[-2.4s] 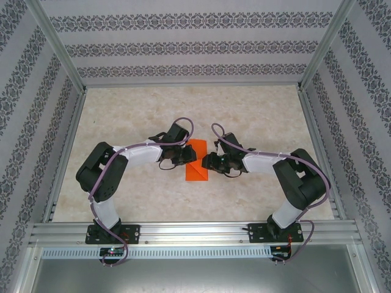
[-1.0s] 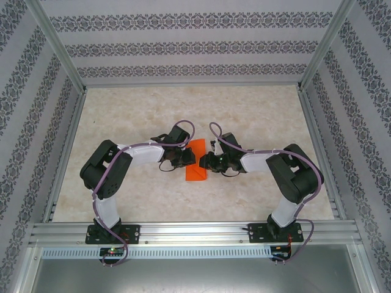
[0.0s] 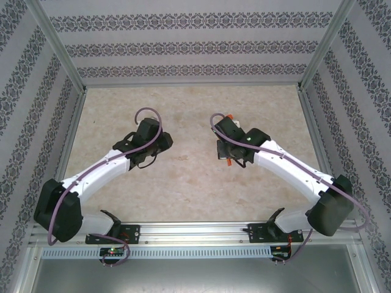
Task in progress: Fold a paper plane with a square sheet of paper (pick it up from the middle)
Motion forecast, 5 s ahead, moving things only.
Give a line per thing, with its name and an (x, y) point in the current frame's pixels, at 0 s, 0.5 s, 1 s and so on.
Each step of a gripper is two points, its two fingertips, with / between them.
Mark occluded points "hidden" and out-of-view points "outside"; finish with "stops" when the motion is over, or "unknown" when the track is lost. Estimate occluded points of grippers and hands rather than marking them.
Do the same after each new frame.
orange paper sheet: (229, 140) (214, 157) (201, 163) (200, 164) (200, 164) (200, 165) (200, 165) (201, 163) stops
robot's left gripper: (165, 142)/(169, 140) (137, 147)/(143, 142) (129, 151)/(137, 145) (170, 151)/(178, 148) (186, 157)/(191, 155) (184, 161)/(189, 159) (185, 159)/(193, 158) (198, 173)/(208, 181) (198, 177)/(208, 186) (200, 176)/(203, 179) (200, 179)/(210, 190)
robot's right gripper: (227, 149)/(227, 149) (214, 163)/(216, 162) (184, 172)/(195, 170) (210, 153)/(220, 157) (204, 157)/(212, 161) (200, 159)/(205, 161) (205, 161)/(206, 161) (203, 159)/(204, 160) (205, 159)/(206, 161) (207, 156)/(210, 159) (205, 157)/(207, 158)

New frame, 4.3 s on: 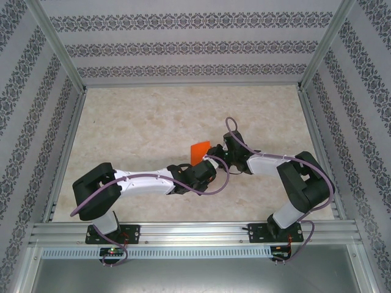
robot's left gripper: (200, 176)/(204, 180) (199, 176)/(208, 186) (199, 177)/(209, 188) (204, 178)/(204, 178) (202, 175)/(202, 175) (202, 174)/(202, 174) (200, 172)/(200, 172) (199, 168)/(199, 169) (196, 171)/(196, 171) stops
robot's right gripper: (206, 156)/(209, 159) (207, 157)/(208, 159) (205, 157)/(206, 158) (206, 158)/(208, 160) (211, 154)/(215, 156) (205, 145)/(207, 146) (205, 156)/(207, 157) stops

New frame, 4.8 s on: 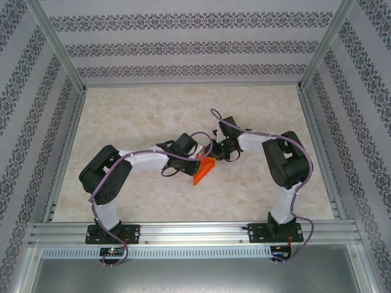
robot's right gripper: (205, 156)/(207, 157) (205, 156)/(207, 157) (209, 148)/(211, 149) (202, 162)/(203, 163) (204, 165)/(205, 166) (205, 168)/(207, 168) (207, 161)/(209, 162) (209, 164)/(211, 165) (206, 161)/(207, 162) (202, 167)/(203, 167) (203, 170)/(204, 170)

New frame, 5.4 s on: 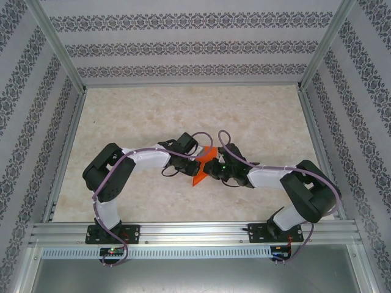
robot's right gripper: (203, 170)/(204, 171) (200, 174)/(201, 174) (199, 176)/(200, 176) (197, 177)/(198, 178) (194, 178)/(195, 179) (194, 180)/(195, 181) (192, 181)/(193, 181) (190, 181)/(191, 181) (190, 182)/(192, 182) (212, 159)/(213, 160) (205, 157)/(206, 157)

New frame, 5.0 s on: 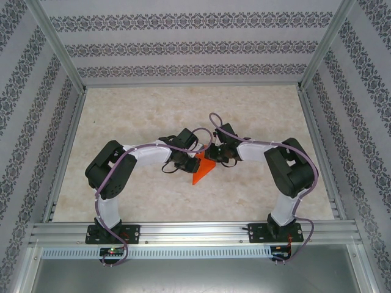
robot's right gripper: (205, 157)/(206, 157) (205, 157)/(206, 157) (205, 157)/(206, 157) (204, 157)/(205, 157) (209, 154)/(210, 154) (196, 179)/(196, 179) (194, 178)/(194, 178) (193, 179)/(193, 179) (190, 181)/(190, 181) (190, 181)/(190, 181) (195, 175)/(195, 175)

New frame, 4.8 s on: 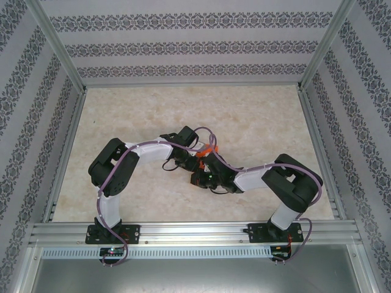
robot's left gripper: (196, 169)/(196, 169) (196, 169)/(196, 169) (197, 169)/(197, 169) (197, 168)/(197, 169) (197, 169)/(198, 169) (197, 168)/(199, 169) (196, 153)/(199, 154) (202, 161)/(202, 161) (199, 163)/(200, 163) (195, 167)/(196, 167) (195, 167)/(196, 167)
robot's right gripper: (190, 182)/(190, 182) (202, 167)/(203, 168) (204, 171)/(204, 171) (208, 160)/(208, 160) (210, 164)/(210, 164) (212, 161)/(212, 161) (210, 155)/(214, 156) (211, 157)/(217, 160) (203, 161)/(208, 164) (199, 161)/(204, 162) (200, 162)/(201, 162)

